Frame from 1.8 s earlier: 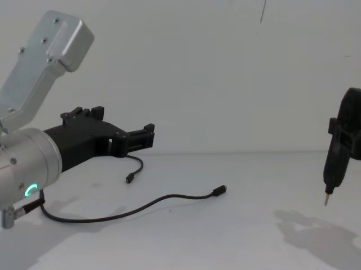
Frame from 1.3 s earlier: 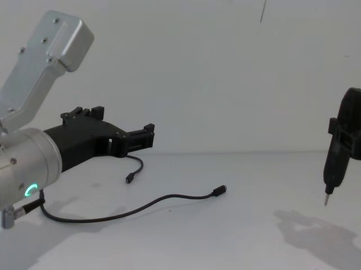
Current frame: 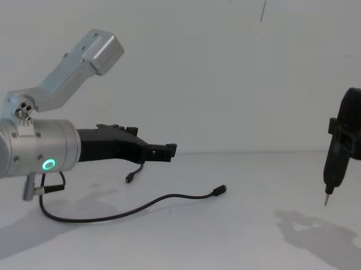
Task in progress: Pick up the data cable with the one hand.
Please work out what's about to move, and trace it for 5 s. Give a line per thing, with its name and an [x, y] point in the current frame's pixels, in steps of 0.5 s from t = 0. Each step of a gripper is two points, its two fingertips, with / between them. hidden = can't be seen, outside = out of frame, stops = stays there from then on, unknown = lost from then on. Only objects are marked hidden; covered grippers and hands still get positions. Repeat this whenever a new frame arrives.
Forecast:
left gripper: [173, 151]/[134, 134] [168, 164]/[133, 147] [177, 165]/[144, 149] [184, 171]/[155, 155] [188, 184]/[160, 166] [186, 195]/[159, 176] [182, 201]/[156, 182] [176, 201]/[158, 187] [168, 196]/[162, 191] [166, 195]/[162, 192] [173, 194]/[169, 190]

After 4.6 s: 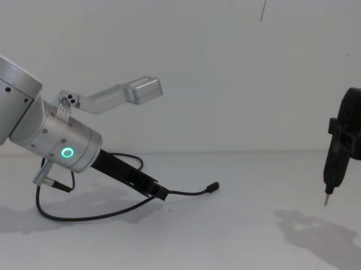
black data cable: [113, 189] [121, 188] [128, 187] [134, 179] [141, 170] [146, 164] [149, 165] stops
black voltage tester pen: [342, 142] [348, 139] [354, 137] [355, 128] [354, 118] [350, 101] [341, 82] [331, 83] [322, 84] [316, 85] [312, 87]
left gripper: [166, 195]/[162, 192] [175, 193]/[171, 190] [183, 192]/[180, 187] [187, 177]/[184, 173] [190, 160]/[188, 156] [191, 150]/[188, 145] [189, 151]/[187, 147] stops
right gripper: [340, 134]/[332, 126] [348, 130]/[339, 123] [355, 127]/[346, 119] [357, 114]/[348, 108] [358, 100]/[350, 94] [354, 81]/[346, 76] [343, 65]/[336, 61] [328, 70]/[321, 67] [319, 71]/[312, 67] [313, 73]/[306, 69] [309, 74]/[303, 71]

